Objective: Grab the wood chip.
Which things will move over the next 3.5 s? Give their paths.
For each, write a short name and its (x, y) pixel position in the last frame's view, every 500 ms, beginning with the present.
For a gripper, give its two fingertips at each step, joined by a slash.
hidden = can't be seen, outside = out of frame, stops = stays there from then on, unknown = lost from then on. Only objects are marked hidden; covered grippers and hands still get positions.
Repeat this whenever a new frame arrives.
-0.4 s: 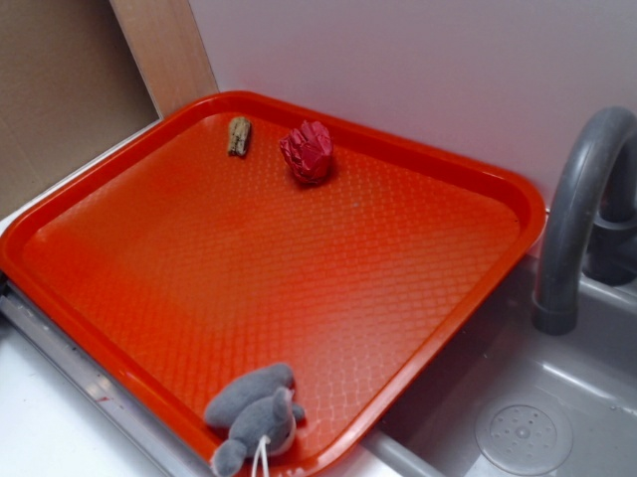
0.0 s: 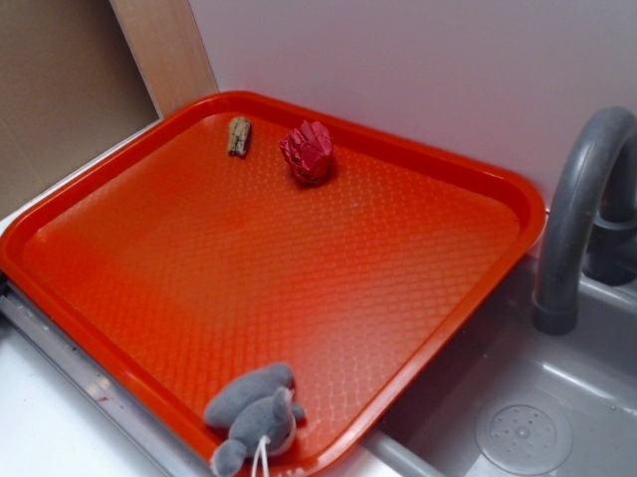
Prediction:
wood chip: (239, 136) (239, 136) (239, 136) (239, 136) (239, 136) (241, 137) (247, 138) (232, 156)
robot's right gripper: outside outside (35, 59)/(87, 47) (143, 122)/(201, 122) (192, 130)/(246, 124) (224, 133)/(274, 124) (252, 140)/(287, 138) (244, 149)/(273, 151)

